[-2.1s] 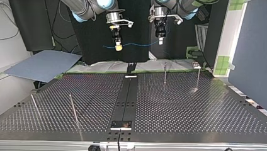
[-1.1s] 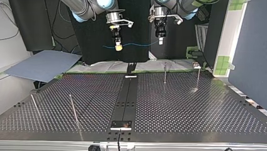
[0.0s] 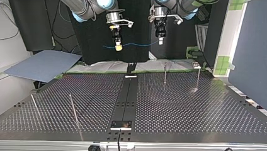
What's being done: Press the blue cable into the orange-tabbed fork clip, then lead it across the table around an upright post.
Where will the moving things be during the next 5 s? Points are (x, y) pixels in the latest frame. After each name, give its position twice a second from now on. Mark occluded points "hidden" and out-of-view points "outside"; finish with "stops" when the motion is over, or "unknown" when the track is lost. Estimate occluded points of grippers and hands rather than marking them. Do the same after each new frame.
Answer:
robot's left gripper: (161, 44) (161, 44) (161, 44) (161, 44) (161, 44) (161, 44) (161, 44) (161, 44) (161, 44) (157, 40) (157, 39)

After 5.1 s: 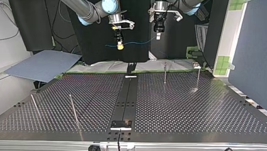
blue cable: (140, 43) (144, 49) (144, 48) (146, 51) (147, 56) (149, 60) (149, 61) (148, 63) (148, 64) (146, 67) (144, 69)
robot's left gripper: (158, 39) (160, 40) (162, 45) (165, 51) (169, 58) (174, 56) (177, 61) (176, 65) (176, 70) (175, 74) (175, 77)
robot's right gripper: (121, 46) (124, 50) (124, 50) (127, 53) (128, 57) (129, 61) (127, 62) (125, 63) (125, 64) (122, 66) (118, 72)

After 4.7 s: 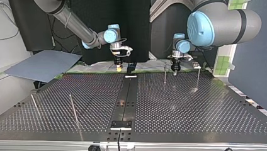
robot's left gripper: (175, 75) (175, 77) (178, 79) (177, 77) (175, 72) (174, 68) (172, 64) (171, 61) (169, 61) (168, 61) (167, 60)
robot's right gripper: (120, 68) (117, 74) stops

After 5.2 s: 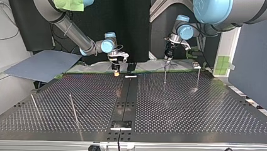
blue cable: (146, 73) (146, 72) (146, 72) (145, 71) (145, 71) (144, 71) (144, 71) (144, 71) (143, 72) (140, 77) (137, 83)
robot's left gripper: (167, 60) (165, 59) (158, 64) (152, 64) (156, 67) (160, 68) (159, 71) (161, 71) (160, 71) (157, 76) (153, 77)
robot's right gripper: (118, 73) (118, 73) (118, 73) (118, 73) (117, 73) (116, 73) (116, 73) (116, 72) (116, 72) (114, 75) (115, 78)

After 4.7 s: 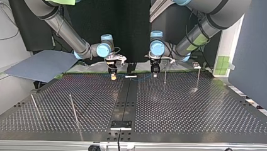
blue cable: (139, 80) (137, 85) (136, 89) (135, 96) (129, 103) (119, 110) (109, 116) (97, 118) (86, 119) (78, 118) (70, 118)
robot's left gripper: (155, 76) (152, 77) (155, 80) (158, 90) (158, 97) (156, 107) (146, 111) (126, 105) (117, 114) (104, 116) (95, 115)
robot's right gripper: (115, 76) (115, 80) (115, 82) (112, 89) (106, 97) (91, 106) (70, 106) (63, 106) (55, 105) (46, 106) (40, 106)

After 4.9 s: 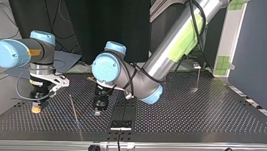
blue cable: (71, 118) (68, 118) (65, 119) (67, 117) (74, 113) (80, 108) (84, 105) (86, 103) (86, 105) (87, 106) (90, 106)
robot's left gripper: (97, 114) (90, 122) (91, 120) (91, 116) (93, 106) (94, 101) (95, 101) (95, 102) (95, 101) (100, 102) (101, 104)
robot's right gripper: (40, 107) (39, 108) (35, 110) (38, 109) (49, 106) (59, 98) (71, 88) (76, 77) (73, 73) (74, 68) (72, 64)

